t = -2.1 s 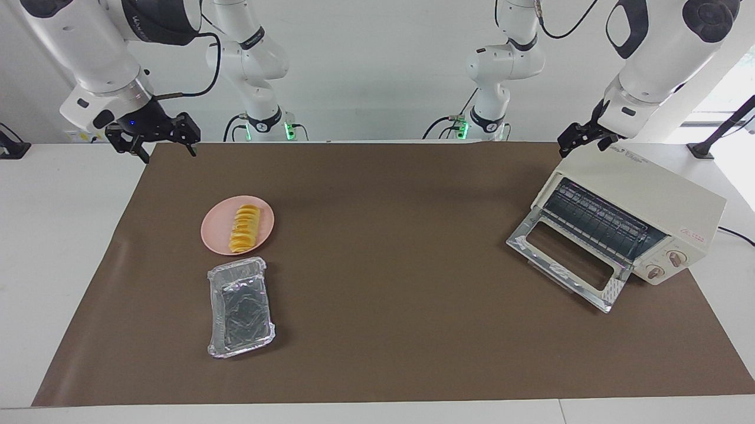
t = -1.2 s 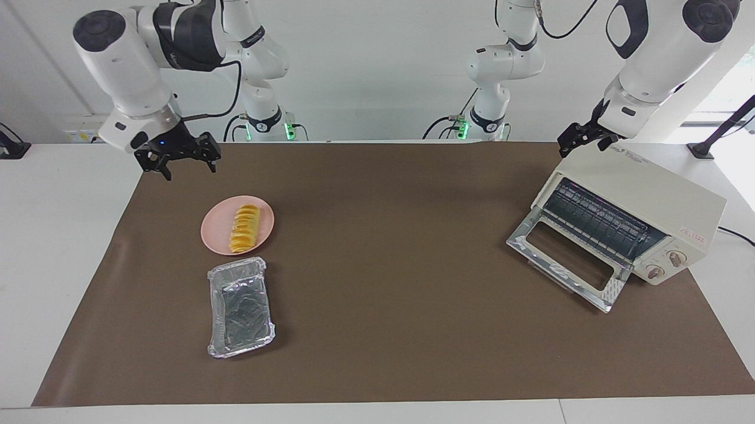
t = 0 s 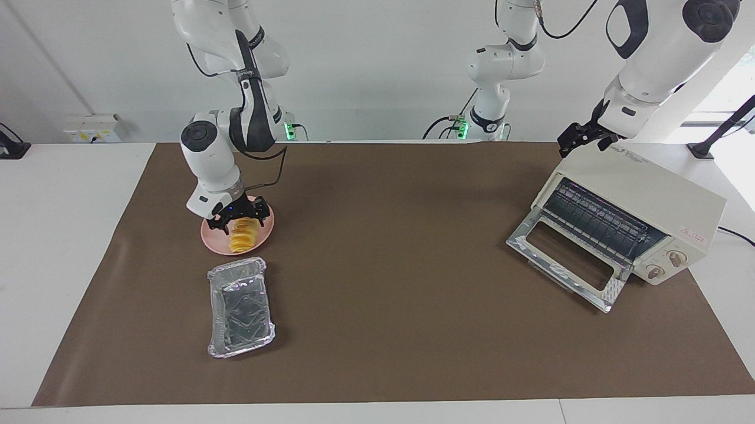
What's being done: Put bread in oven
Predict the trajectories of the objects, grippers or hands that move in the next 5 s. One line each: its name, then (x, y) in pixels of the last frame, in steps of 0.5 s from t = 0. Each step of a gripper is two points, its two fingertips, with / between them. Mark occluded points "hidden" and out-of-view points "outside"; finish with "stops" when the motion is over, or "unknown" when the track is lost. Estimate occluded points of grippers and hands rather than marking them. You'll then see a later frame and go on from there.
yellow ridged bread: (244, 228) (244, 228) (245, 228) (243, 227) (224, 238) (232, 277) (243, 310) (247, 313) stops
robot's right gripper: (228, 233)/(260, 226) (225, 232)/(256, 226) (241, 232)/(250, 231) (242, 230)/(245, 229) (221, 236)/(225, 235) (229, 275)/(233, 275) (241, 308)/(245, 307) (237, 313)/(250, 309) (193, 306)/(232, 295) (198, 318)/(234, 307) (215, 316)/(220, 314)

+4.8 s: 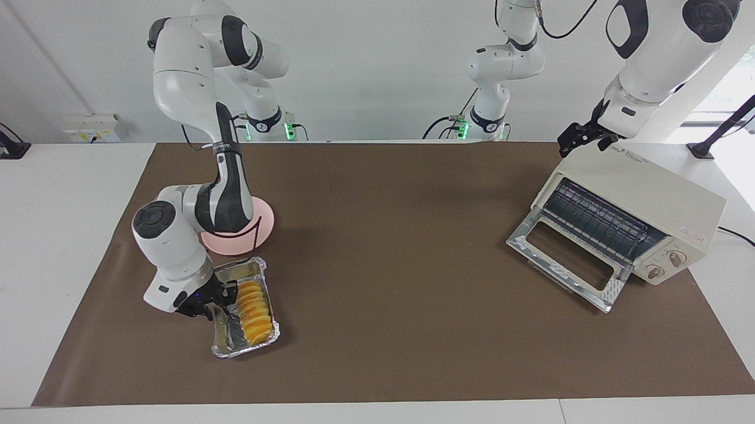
yellow ridged bread: (254, 312) (251, 312) (309, 276) (375, 248) (413, 251) stops
aluminium foil tray: (244, 307) (242, 306) (304, 269) (374, 242) (411, 245) stops
robot's left gripper: (565, 154)/(601, 147) (565, 154)/(601, 147) (565, 154)/(601, 147) (565, 154)/(601, 147) (565, 154)/(601, 147) (566, 154)/(602, 147) (556, 161)/(593, 155) (464, 200)/(501, 196) (392, 234)/(425, 230) (370, 242)/(400, 236) (384, 247)/(388, 246)
robot's right gripper: (208, 318)/(227, 312) (217, 315)/(218, 314) (241, 278)/(242, 277) (352, 241)/(353, 241) (387, 250)/(388, 250) (382, 252)/(387, 252) (353, 240)/(384, 243) (237, 241)/(276, 238) (163, 202)/(206, 194) (158, 163)/(201, 155) (150, 163)/(194, 156)

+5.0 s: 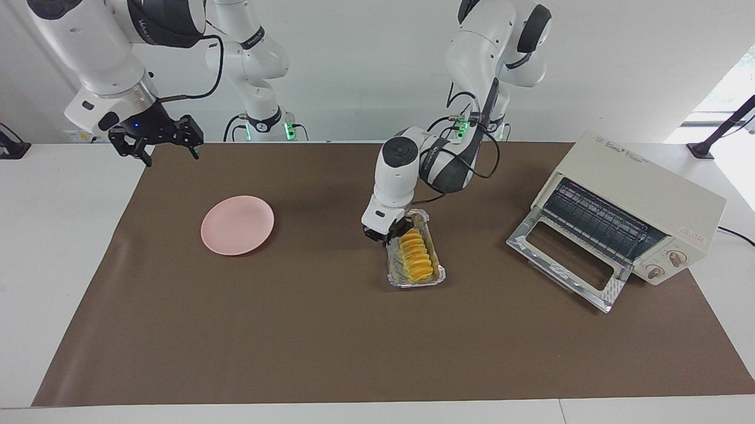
yellow ridged bread: (415, 254) (422, 252) (523, 258) (588, 249) (596, 237) (598, 227) (601, 219) stops
aluminium foil tray: (412, 249) (418, 246) (518, 254) (585, 246) (593, 234) (595, 225) (599, 219) stops
robot's left gripper: (384, 247)/(388, 246) (391, 246)/(392, 246) (492, 261)/(492, 261) (573, 259)/(573, 258) (575, 244)/(575, 243) (582, 231)/(582, 231) (583, 227)/(584, 226) (589, 246)/(606, 224) (597, 232)/(625, 210) (612, 175)/(649, 165) (584, 164)/(621, 158)

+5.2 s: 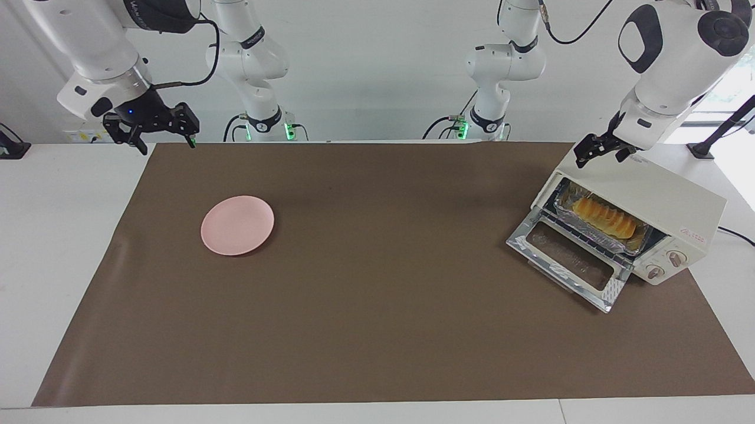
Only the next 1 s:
robot's left gripper: (582, 164)/(619, 158) (562, 164)/(600, 160) (568, 162)/(607, 158)

